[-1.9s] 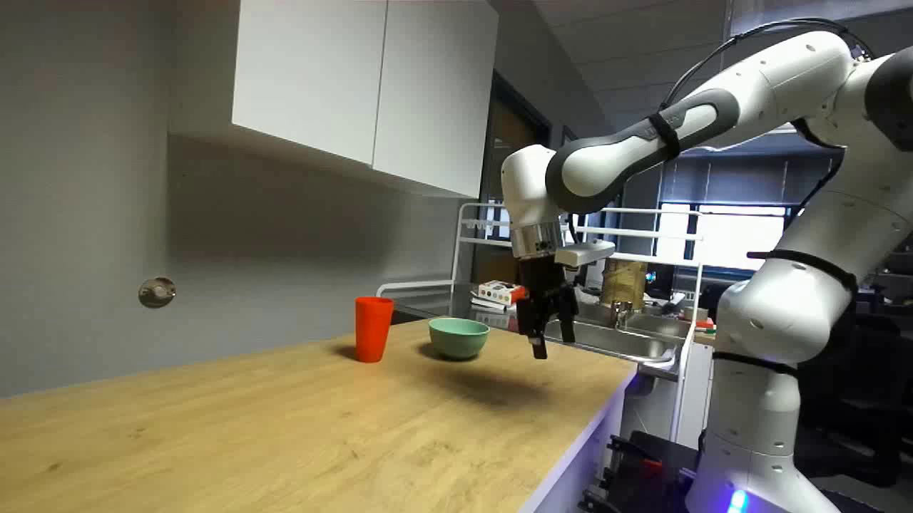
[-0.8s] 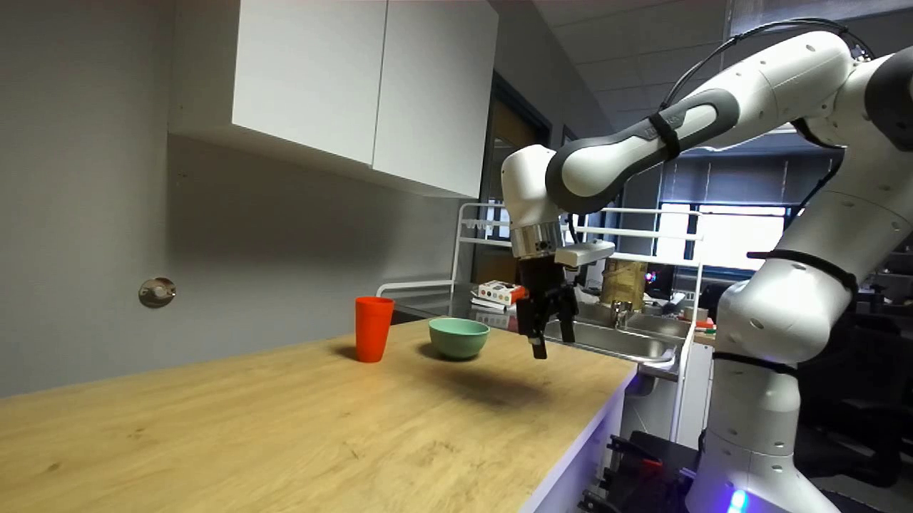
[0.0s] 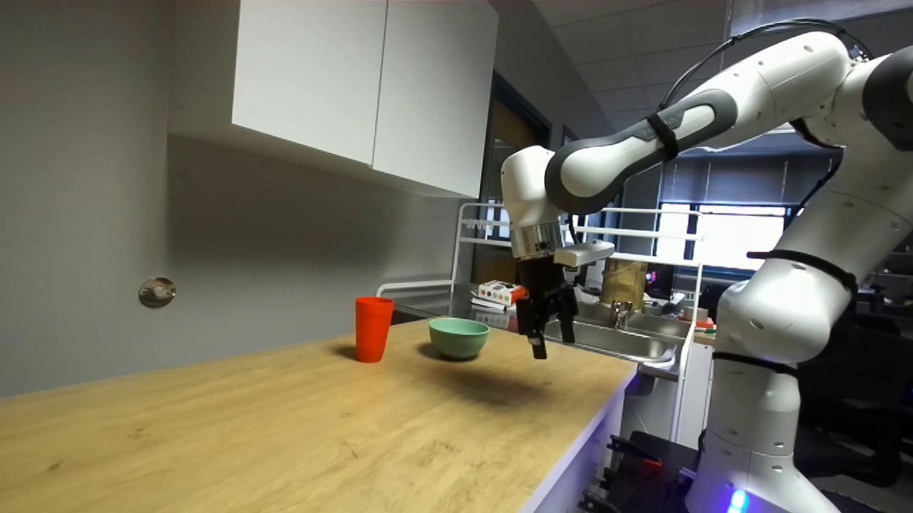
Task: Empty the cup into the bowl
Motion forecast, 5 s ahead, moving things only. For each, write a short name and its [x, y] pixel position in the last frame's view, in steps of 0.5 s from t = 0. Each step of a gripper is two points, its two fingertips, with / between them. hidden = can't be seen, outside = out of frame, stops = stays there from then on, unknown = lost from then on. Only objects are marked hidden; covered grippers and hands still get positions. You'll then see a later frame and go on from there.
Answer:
gripper: [567, 340]/[541, 354] [547, 333]/[519, 343] [510, 306]/[481, 313] [453, 277]/[423, 280] [405, 272]/[372, 273] [377, 276]/[343, 278] [366, 292]/[331, 294] [368, 297]/[334, 298] [370, 308]/[336, 309] [362, 319]/[346, 320] [357, 317]/[355, 317]

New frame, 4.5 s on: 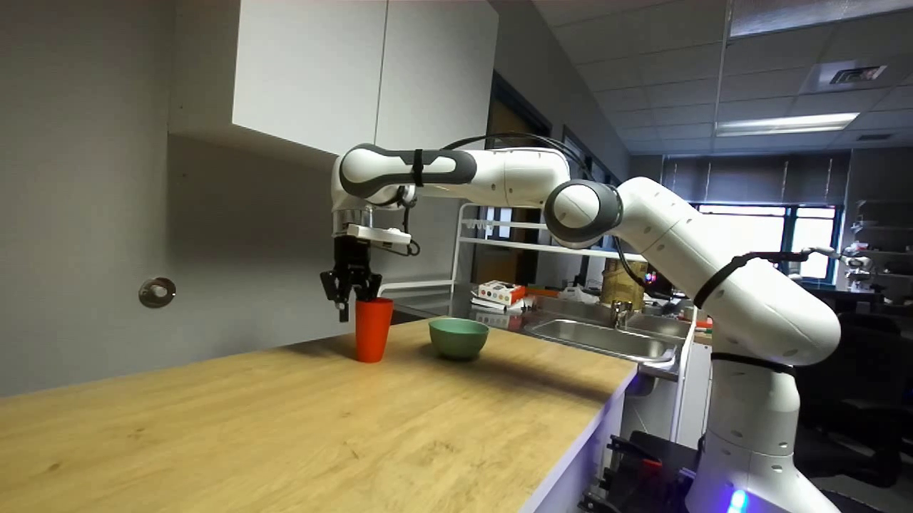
red plastic cup: [372, 328] [371, 319] [370, 310] [371, 305] [379, 321] [401, 322] [432, 321] [454, 312] [458, 303] [452, 291] [447, 288]
green bowl: [458, 338] [458, 338] [458, 338] [458, 338] [458, 338] [458, 338] [474, 339] [482, 339] stops
gripper: [362, 318]/[346, 319] [357, 317]/[355, 317] [359, 302]/[357, 302] [362, 293]/[360, 293] [370, 307]/[368, 307] [391, 308]/[390, 307] [426, 307]/[425, 306] [455, 298]/[454, 297] [463, 291]/[462, 290] [455, 277]/[455, 275] [453, 273]/[452, 272]

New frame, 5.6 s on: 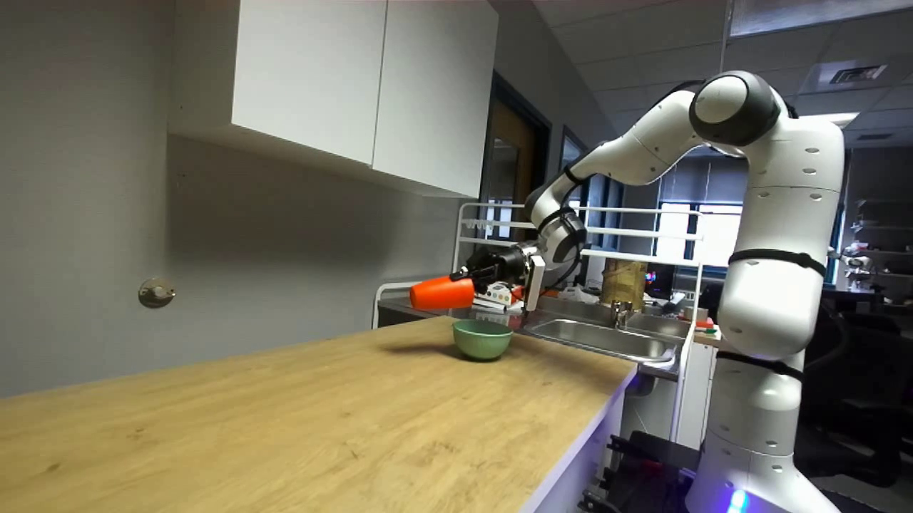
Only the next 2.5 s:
red plastic cup: [442, 292] [440, 280] [441, 274] stops
gripper: [451, 281]/[451, 280] [449, 269]/[450, 267] [452, 263]/[453, 262] stops

